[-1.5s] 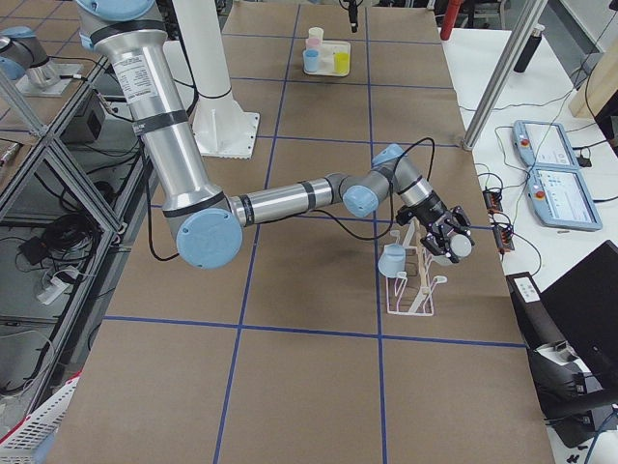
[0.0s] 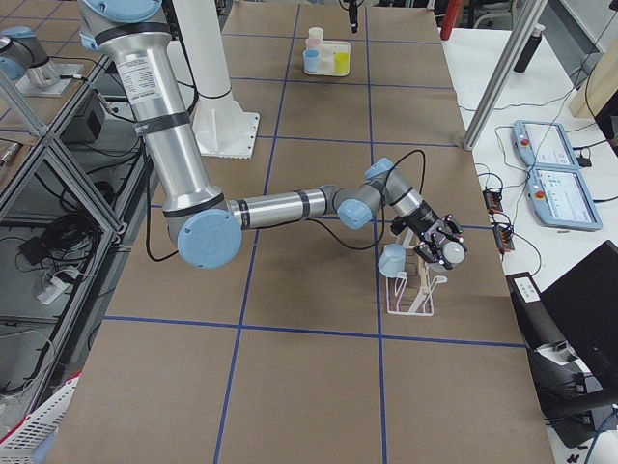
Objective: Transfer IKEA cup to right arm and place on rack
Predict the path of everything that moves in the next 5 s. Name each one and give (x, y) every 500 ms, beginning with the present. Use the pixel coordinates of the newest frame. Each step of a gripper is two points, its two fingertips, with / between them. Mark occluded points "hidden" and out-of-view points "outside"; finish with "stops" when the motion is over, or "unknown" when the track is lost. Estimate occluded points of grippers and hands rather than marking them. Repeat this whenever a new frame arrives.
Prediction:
grey cup: (450, 251) (447, 252) (444, 252) (438, 260) stops
robot's left gripper: (356, 28)/(355, 33) (356, 29)/(354, 34) (356, 29)/(354, 34) (356, 29)/(355, 34) (356, 29)/(355, 34) (356, 29)/(355, 34) (356, 29)/(355, 34) (357, 27)/(356, 32) (361, 18)/(358, 25) (364, 5)/(359, 13) outside/(350, 7)
robot's right gripper: (450, 269)/(464, 253) (447, 268)/(460, 253) (445, 268)/(458, 252) (441, 267)/(459, 246) (443, 261)/(460, 239) (446, 243)/(464, 219) (444, 210)/(463, 185) (423, 196)/(449, 173) (408, 184)/(436, 169) (392, 164)/(417, 164) (367, 144)/(385, 155)

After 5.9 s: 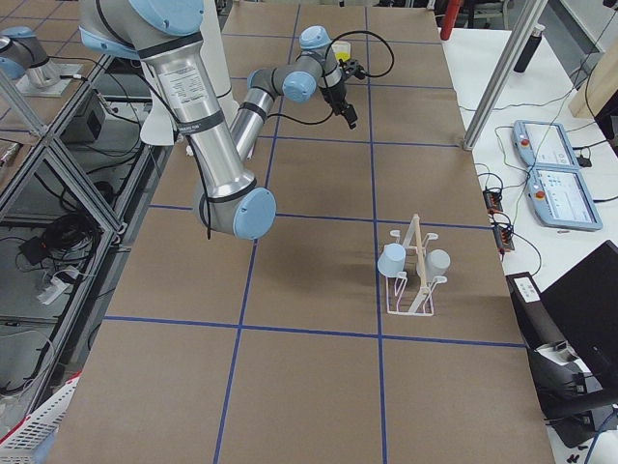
robot's left gripper: outside/(340, 7) (333, 5)/(330, 14) (327, 18)/(324, 27) (320, 21)/(316, 29) (318, 24)/(314, 29) (319, 27)/(317, 31) (317, 30)/(317, 31) (318, 30)/(318, 30) (334, 19)/(334, 19) (357, 7)/(357, 7) (366, 4)/(366, 4)
robot's right gripper: (336, 115)/(350, 127) (330, 114)/(344, 127) (329, 114)/(343, 127) (329, 115)/(343, 127) (329, 116)/(343, 128) (329, 117)/(343, 128) (329, 117)/(343, 129) (330, 116)/(344, 128) (332, 110)/(346, 122) (350, 100)/(366, 111) (363, 98)/(380, 108)

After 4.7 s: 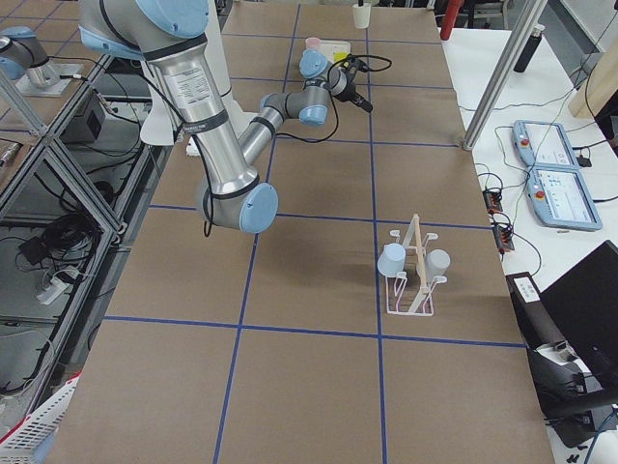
cream white cup: (361, 15) (363, 19) (359, 31) (355, 43) (350, 55) stops
robot's left gripper: (363, 6)/(363, 6) (362, 10)/(362, 10) (352, 24)/(352, 24) (352, 39)/(352, 39) (349, 46)/(349, 46) stops
robot's right gripper: (357, 99)/(373, 110) (364, 93)/(381, 102) (355, 83)/(373, 90) (347, 76)/(366, 80) (344, 70)/(364, 74) (340, 69)/(359, 72) (338, 68)/(357, 70) (337, 68)/(357, 71) (337, 66)/(356, 69) stops

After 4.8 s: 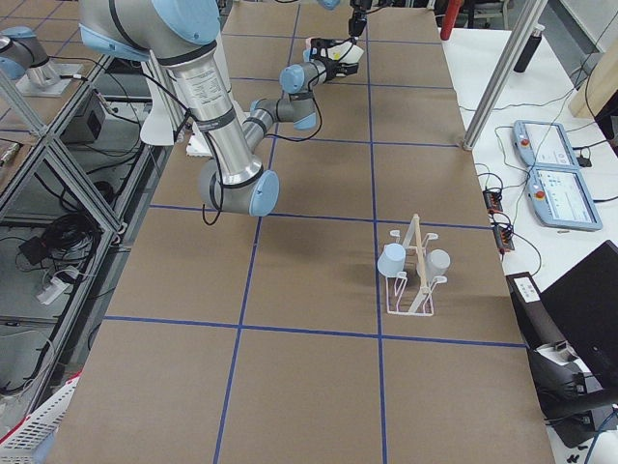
cream white cup: (349, 54) (349, 54) (350, 55) (355, 57) (374, 68) (394, 102) (417, 155) (439, 207) (464, 240) (471, 269) (465, 274)
robot's left gripper: (352, 49)/(352, 49) (352, 50)/(352, 50) (352, 49)/(353, 49) (358, 38)/(364, 37) (371, 33)/(374, 35) (372, 22)/(372, 27) (370, 19)/(368, 24) stops
robot's right gripper: (337, 62)/(357, 65) (340, 62)/(356, 64) (343, 62)/(358, 64) (347, 66)/(362, 68) (366, 77)/(381, 78) (390, 118)/(409, 115) (414, 178)/(436, 169) (437, 223)/(459, 208) (461, 255)/(482, 237) (472, 292)/(491, 273) (462, 295)/(480, 276)

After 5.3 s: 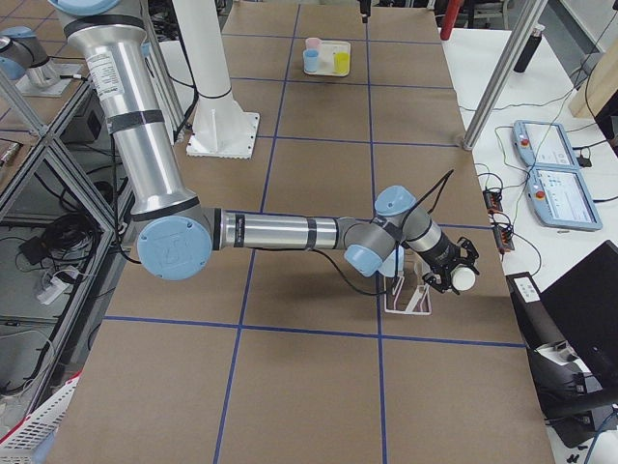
cream white cup: (461, 276) (461, 277) (462, 278) (461, 278) (457, 278) (455, 278) (453, 279) (452, 280) (451, 281) (449, 279) (448, 277)
robot's right gripper: (457, 292)/(475, 274) (456, 292)/(472, 274) (460, 294)/(475, 275) (460, 296)/(475, 278) (455, 295)/(470, 276) (453, 295)/(468, 276) (453, 294)/(466, 275) stops

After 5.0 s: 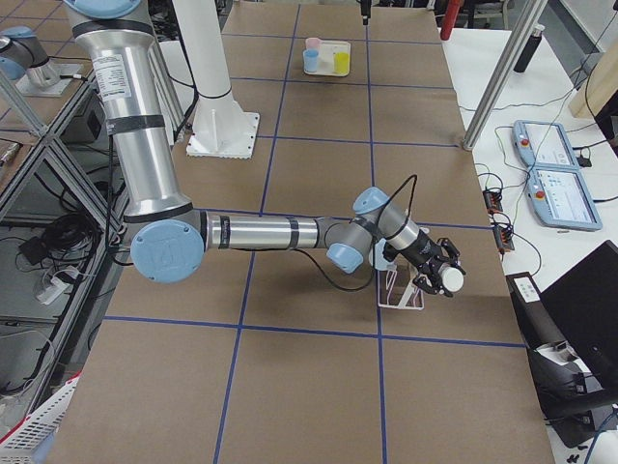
cream white cup: (448, 276) (446, 276) (444, 276) (440, 277) (436, 277) stops
robot's left gripper: (368, 19)/(365, 25) (368, 19)/(366, 26) (368, 19)/(366, 26) (368, 19)/(366, 26) (368, 19)/(366, 26) (368, 19)/(366, 26) (369, 19)/(366, 25) (372, 9)/(368, 15) (366, 3)/(362, 12) (351, 22)/(349, 31) (342, 40)/(341, 48)
robot's right gripper: (450, 295)/(461, 275) (448, 294)/(459, 274) (448, 294)/(457, 275) (448, 292)/(457, 273) (444, 291)/(457, 264) (446, 284)/(459, 257) (449, 246)/(467, 218) (422, 205)/(452, 185) (394, 167)/(422, 171) (367, 144)/(388, 158) (359, 132)/(379, 146)

